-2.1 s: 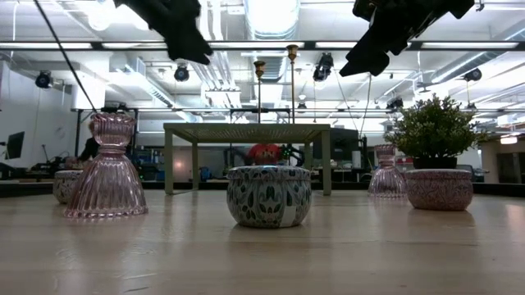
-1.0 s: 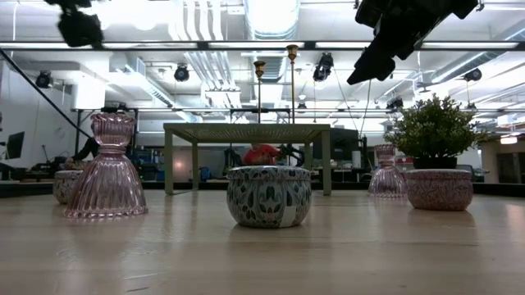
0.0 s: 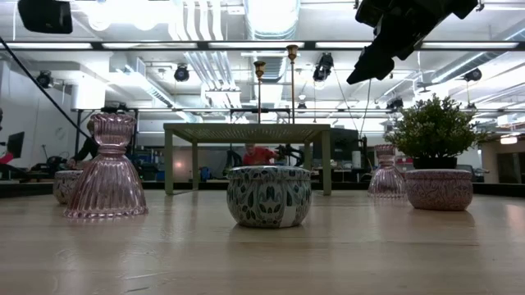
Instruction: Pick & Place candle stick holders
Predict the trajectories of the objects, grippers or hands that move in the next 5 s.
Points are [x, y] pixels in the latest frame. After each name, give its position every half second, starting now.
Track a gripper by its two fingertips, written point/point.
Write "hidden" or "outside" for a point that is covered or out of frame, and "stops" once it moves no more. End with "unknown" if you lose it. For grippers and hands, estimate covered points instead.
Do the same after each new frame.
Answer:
robot's left gripper: [54, 15]/outside outside outside outside outside outside outside outside outside outside outside

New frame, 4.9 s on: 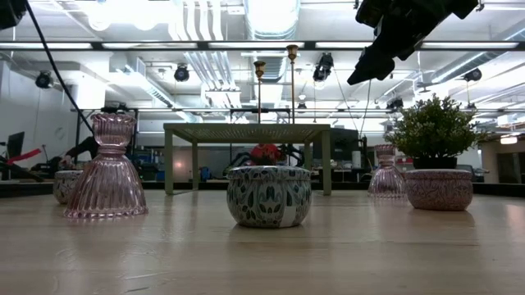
tall gold candlestick holder: hidden hidden [22, 92] [118, 63] [177, 56] [209, 67] [220, 73] [219, 74] [218, 75] [223, 79] [221, 84]
robot's left gripper: outside outside outside outside [180, 10]/[180, 9] [220, 44]/[221, 44] [219, 64]/[219, 64] [219, 71]/[220, 70] [222, 65]/[222, 65] [227, 69]/[227, 69] [226, 77]/[226, 76]

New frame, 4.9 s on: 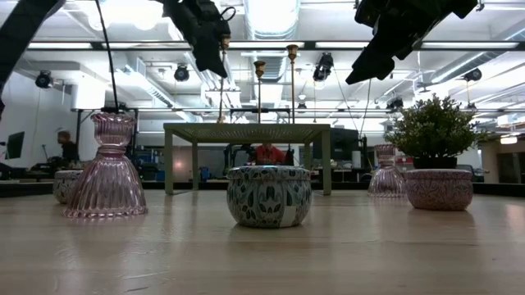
robot's left gripper: [226, 76]/[226, 76] [224, 83]/[224, 82] [224, 82]/[224, 82] [223, 82]/[223, 80] [216, 70]/[217, 65] [197, 60]/[199, 54] [185, 49]/[188, 42] [182, 46]/[185, 38] stops
robot's right gripper: [351, 70]/[346, 82] [351, 70]/[346, 82] [351, 70]/[346, 82] [352, 70]/[346, 82] [352, 70]/[346, 83] [358, 76]/[354, 90] [399, 106]/[399, 118] [397, 135]/[415, 141] [395, 145]/[415, 150] [385, 139]/[407, 145] [383, 155]/[404, 159]

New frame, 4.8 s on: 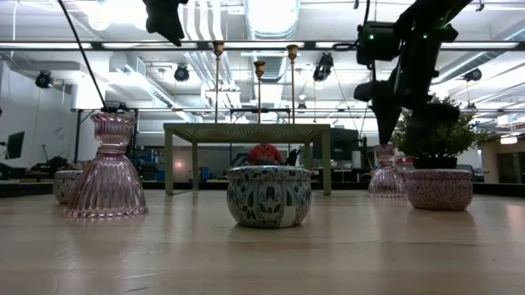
pink ribbed glass candlestick holder: [386, 173] [389, 173] [392, 173] [395, 173] [395, 172] [381, 152] [354, 110] [330, 82] [312, 89] [309, 95] [306, 101]
robot's right gripper: [382, 149]/[403, 154] [384, 159]/[403, 162] [389, 158]/[401, 160] [393, 157]/[396, 158] [393, 153]/[395, 153] [391, 153]/[393, 154] [359, 86]/[360, 87] [333, 69]/[334, 69] [314, 77]/[315, 78] [314, 81]/[316, 82] [309, 89]/[310, 90]

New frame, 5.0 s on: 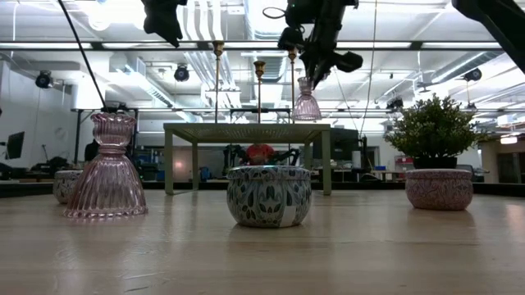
pink ribbed glass candlestick holder: [306, 101] [304, 104] [302, 107] stops
robot's right gripper: [309, 89]/[311, 89] [303, 95]/[305, 95] [304, 96]/[306, 97] [302, 100]/[305, 100] [300, 97]/[307, 100] [305, 70]/[317, 76] [327, 67]/[336, 68] [316, 74]/[325, 77] [311, 99]/[326, 103] [291, 91]/[312, 96] [293, 93]/[316, 98]

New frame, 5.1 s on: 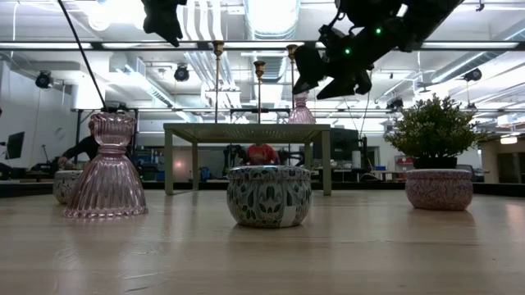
pink ribbed glass candlestick holder: [301, 110] [301, 110] [294, 111] [289, 111] [291, 112] [294, 113] stops
robot's right gripper: [294, 94]/[316, 98] [296, 95]/[315, 100] [283, 102]/[299, 106] [281, 96]/[294, 99] [287, 103]/[299, 105] [290, 105]/[300, 106] [291, 105]/[301, 106] [292, 96]/[304, 98] [294, 83]/[311, 88] [315, 58]/[328, 71] [383, 37]/[383, 67]

